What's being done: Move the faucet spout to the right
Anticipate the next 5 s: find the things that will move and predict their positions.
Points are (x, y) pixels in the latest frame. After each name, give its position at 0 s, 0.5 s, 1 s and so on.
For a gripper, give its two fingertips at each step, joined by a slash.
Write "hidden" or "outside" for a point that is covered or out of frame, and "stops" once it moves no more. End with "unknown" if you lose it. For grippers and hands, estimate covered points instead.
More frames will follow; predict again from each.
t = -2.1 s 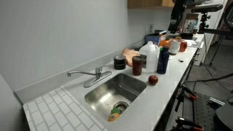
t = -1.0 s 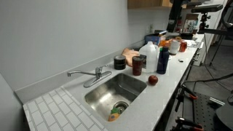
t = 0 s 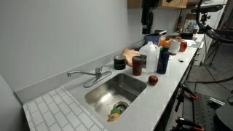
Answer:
gripper: (148, 34)/(145, 34) (129, 38)/(124, 37) (103, 41)/(95, 41) (95, 45)/(87, 45) (95, 48)/(85, 48) (84, 55)/(72, 56) (78, 59)/(65, 60) (73, 64)/(61, 65) (72, 70)/(60, 71) (71, 73)/(57, 74) (71, 73)/(58, 73)

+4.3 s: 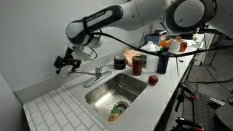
chrome faucet spout: (82, 73) (83, 74) (84, 74) (88, 75) (94, 75) (100, 75) (105, 73) (109, 71) stops
gripper: (71, 73)/(58, 73) (71, 73)/(58, 73) (72, 75)/(59, 75) (78, 78)/(63, 80) (86, 80)/(72, 83) (95, 80)/(82, 83) (104, 79)/(92, 82) (112, 74)/(101, 76) (113, 73)/(102, 75) (117, 72)/(106, 74) (119, 65)/(109, 68)

